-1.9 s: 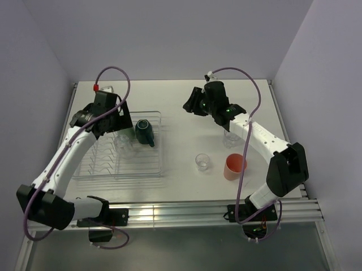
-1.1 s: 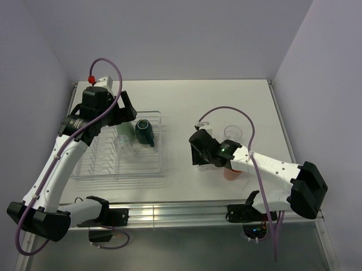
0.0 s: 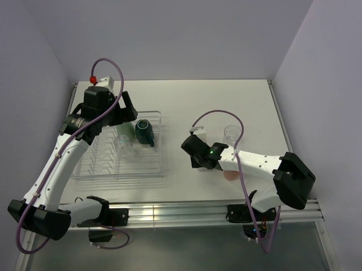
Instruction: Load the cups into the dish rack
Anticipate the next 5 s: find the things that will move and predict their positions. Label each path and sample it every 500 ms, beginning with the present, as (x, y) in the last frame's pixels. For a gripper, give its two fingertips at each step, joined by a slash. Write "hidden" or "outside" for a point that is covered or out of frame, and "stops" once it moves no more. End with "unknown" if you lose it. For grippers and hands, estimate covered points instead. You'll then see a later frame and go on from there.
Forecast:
small clear glass: (203, 162) (192, 133) (157, 111) (146, 107) (141, 104) (140, 104) (130, 100) (92, 106) (85, 122) (86, 128) (87, 130)
robot's left gripper: (115, 117)/(136, 113) (118, 109)/(134, 103) (135, 108)/(141, 102) (136, 108)/(141, 103) (137, 108)/(140, 105) (136, 109)/(139, 106) (125, 102)/(131, 99) (84, 113)/(94, 106) (77, 129)/(86, 121) (78, 134)/(87, 126) (80, 135)/(88, 128)
robot's right gripper: (196, 161)/(196, 161) (190, 130)/(190, 130) (159, 106)/(159, 106) (148, 101)/(148, 101) (143, 100)/(143, 100) (142, 99)/(142, 100) (152, 91)/(155, 93) (172, 92)/(177, 94) (178, 94)/(184, 96) stops

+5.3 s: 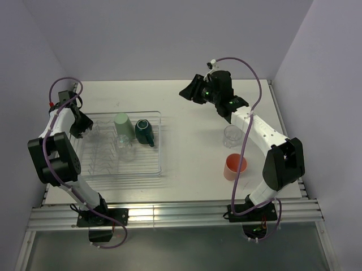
robot's left gripper: (81, 137)/(89, 130) (81, 139)/(91, 128) (80, 138)/(92, 127) (79, 136)/(90, 125) (81, 133)/(91, 123) (81, 132)/(91, 122) (77, 127)/(88, 116) (86, 117)/(98, 106) (122, 108)/(136, 102) (125, 111)/(139, 107) (126, 112)/(140, 107)
robot's right gripper: (180, 93)/(186, 95) (180, 93)/(186, 95) (180, 93)/(186, 95) (180, 93)/(186, 95) (180, 93)/(186, 95) (180, 93)/(185, 95) (180, 93)/(185, 95) (185, 95)/(191, 97) (213, 105)/(221, 107) (222, 128)/(230, 130) (222, 130)/(229, 132)

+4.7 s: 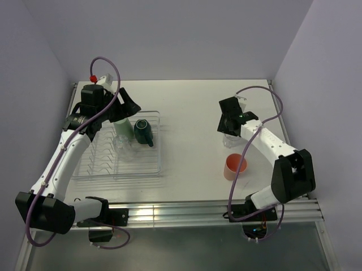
large clear glass: (232, 137) (232, 137) (223, 124) (186, 102) (168, 99) (154, 99) (153, 100) (153, 101) (152, 104) (148, 102) (141, 108)
robot's left gripper: (126, 113)/(140, 108) (126, 113)/(140, 108) (126, 112)/(141, 107) (141, 106)/(150, 101) (145, 105)/(153, 101) (149, 106)/(156, 103) (150, 106)/(156, 103) (151, 107)/(155, 105) (149, 109)/(155, 106) (142, 108)/(150, 104) (133, 110)/(144, 106)
robot's right gripper: (223, 130)/(230, 132) (221, 133)/(227, 134) (220, 125)/(220, 125) (182, 93)/(182, 93) (162, 92)/(162, 92) (153, 94)/(153, 95) (153, 95)/(153, 95) (153, 97)/(153, 97) (152, 100)/(153, 101) (157, 101)/(158, 103) (172, 99)/(173, 101)

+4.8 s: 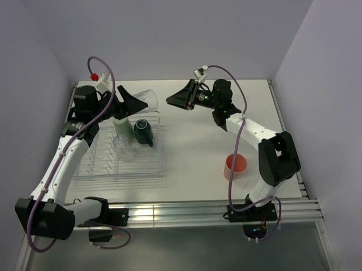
large clear glass: (143, 102) (138, 119) (139, 135) (140, 143) (141, 148) stops
robot's left gripper: (137, 108)/(147, 104) (126, 121)/(139, 119) (126, 140)/(143, 139) (127, 146)/(144, 147) (131, 148)/(147, 149) (132, 150)/(148, 152) (132, 150)/(148, 152) (132, 150)/(148, 153) (132, 150)/(149, 153) (130, 148)/(148, 150) (130, 139)/(149, 140)
robot's right gripper: (167, 99)/(168, 101) (181, 101)/(184, 103) (186, 104)/(190, 106) (188, 105)/(192, 107) (188, 106)/(192, 108) (188, 106)/(192, 108) (188, 106)/(192, 108) (188, 106)/(192, 108) (189, 107)/(193, 108) (190, 107)/(195, 109) (204, 113)/(209, 114)

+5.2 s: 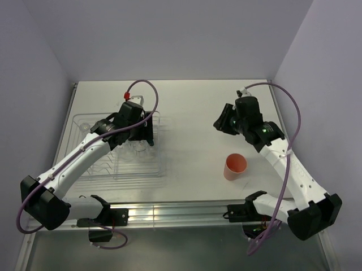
salmon-orange cup: (235, 167) (235, 167) (235, 167) (233, 165) (219, 151) (183, 113) (162, 101) (159, 102) (154, 105) (149, 112) (148, 110)
robot's left gripper: (133, 134)/(152, 134) (134, 131)/(152, 131) (134, 132)/(152, 131) (134, 132)/(152, 132) (131, 128)/(150, 127) (126, 110)/(140, 106) (139, 114)/(145, 111) (139, 111)/(144, 111) (140, 110)/(144, 111) (141, 111)/(144, 112) (140, 118)/(145, 119)
robot's right gripper: (214, 124)/(220, 126) (225, 151)/(231, 152) (227, 161)/(233, 162) (223, 165)/(229, 166) (215, 147)/(215, 147) (184, 109)/(184, 109) (170, 96)/(170, 96) (168, 96)/(168, 96) (164, 101)/(164, 101) (158, 106)/(158, 106) (157, 104)/(157, 104)

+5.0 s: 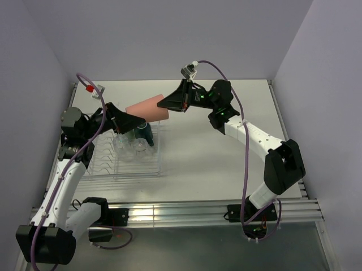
salmon-orange cup: (148, 110) (148, 110) (147, 110) (146, 110) (140, 113) (123, 129) (116, 144) (118, 151) (119, 155) (120, 159) (123, 160)
robot's left gripper: (140, 118)/(145, 119) (140, 118)/(145, 119) (140, 117)/(144, 117) (138, 114)/(143, 114) (130, 117)/(138, 117) (105, 133)/(119, 128) (99, 150)/(115, 144) (103, 155)/(119, 149) (105, 158)/(121, 153) (108, 160)/(124, 155) (110, 160)/(126, 156)
robot's right gripper: (157, 104)/(157, 104) (157, 105)/(157, 105) (157, 105)/(157, 105) (157, 104)/(157, 105) (173, 100)/(174, 101) (184, 102)/(187, 104) (186, 105)/(190, 106) (187, 105)/(190, 107) stops

